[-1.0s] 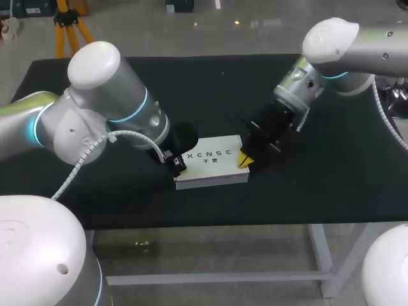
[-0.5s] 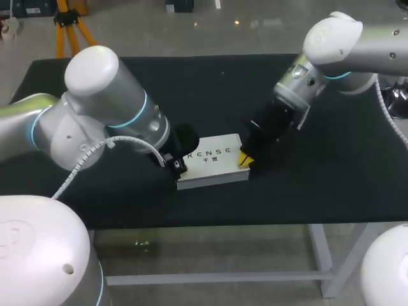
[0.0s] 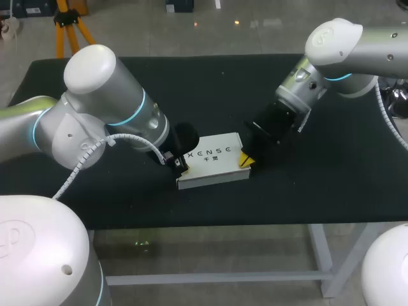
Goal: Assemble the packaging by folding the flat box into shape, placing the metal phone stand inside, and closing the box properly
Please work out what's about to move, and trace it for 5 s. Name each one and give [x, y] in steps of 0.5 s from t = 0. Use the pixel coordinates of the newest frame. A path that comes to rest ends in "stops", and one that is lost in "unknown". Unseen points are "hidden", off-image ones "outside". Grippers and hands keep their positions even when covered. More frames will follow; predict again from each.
white cardboard box: [211, 160] [211, 160] [211, 160] [211, 160] [211, 160] [211, 160] [211, 160] [211, 160] [210, 159] [209, 156] [207, 152]
robot's left gripper: [185, 168] [192, 166] [196, 174] [200, 172] [212, 181] [223, 191] [226, 192] [225, 192] [223, 187] [219, 181] [215, 173]
robot's right gripper: [245, 162] [251, 137] [270, 125] [273, 125] [284, 117] [291, 115] [294, 110] [303, 112] stops

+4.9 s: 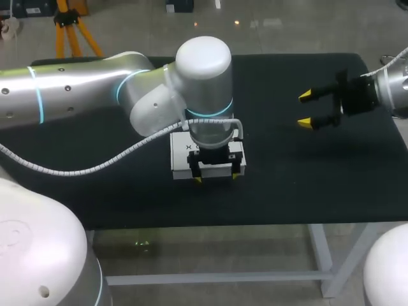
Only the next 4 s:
white cardboard box: [208, 154] [205, 145] [201, 136] [198, 126] [196, 114] [195, 103] [193, 92] [194, 84] [194, 82]
robot's left gripper: [216, 175] [212, 165] [205, 154] [199, 142] [193, 130] [194, 118] [192, 105] [194, 96] [194, 93]

